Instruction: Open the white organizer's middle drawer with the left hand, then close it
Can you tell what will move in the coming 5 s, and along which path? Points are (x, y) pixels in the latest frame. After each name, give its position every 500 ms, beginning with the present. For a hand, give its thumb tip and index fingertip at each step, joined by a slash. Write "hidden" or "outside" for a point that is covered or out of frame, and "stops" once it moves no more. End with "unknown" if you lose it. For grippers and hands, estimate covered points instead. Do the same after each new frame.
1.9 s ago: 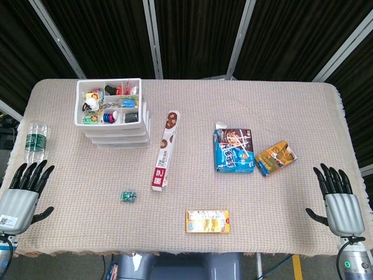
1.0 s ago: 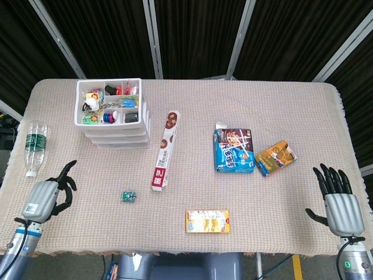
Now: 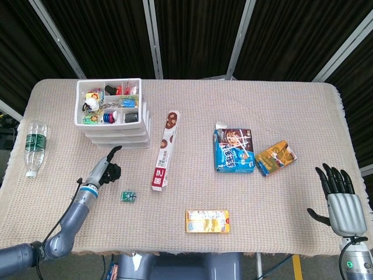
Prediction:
translucent middle drawer: (117, 125) (117, 125) (117, 125) (118, 125) (119, 131) (119, 135) (119, 136) (119, 136) (119, 138) (121, 148) (122, 153)
left robot hand: (119, 171)/(122, 146) (122, 166)/(124, 142) (126, 164)/(126, 141) (129, 163)/(129, 140) (128, 165)/(132, 145) (122, 171)/(129, 153) (111, 172)/(119, 151) (98, 167)/(106, 145) (93, 168)/(99, 152) (93, 174)/(101, 164) (94, 177)/(104, 168)

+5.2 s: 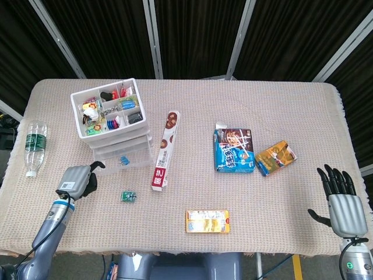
small green packet: (129, 197) (129, 197) (129, 197) (129, 197) (129, 197) (133, 192) (134, 182) (120, 159) (129, 152) (136, 158) (136, 158)
left robot hand: (94, 178)/(105, 167) (98, 196)/(104, 159) (103, 216)/(117, 182) (115, 208)/(125, 184) (128, 201)/(134, 186) (133, 196)/(139, 184) (133, 186)/(139, 174) (119, 164)/(125, 151) (126, 158)/(132, 141) (125, 167)/(134, 143) (121, 183)/(133, 171)

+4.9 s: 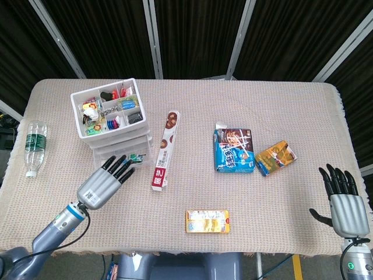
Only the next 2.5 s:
translucent middle drawer: (122, 154) (122, 154) (122, 154) (120, 143) (117, 130) (117, 130)
small green packet: (136, 158) (136, 158) (136, 158) (133, 146) hidden hidden
left robot hand: (121, 181)/(134, 169) (124, 191)/(130, 180) (125, 191)/(131, 180) (118, 177)/(123, 166) (108, 167)/(111, 155) (86, 193)/(95, 164)

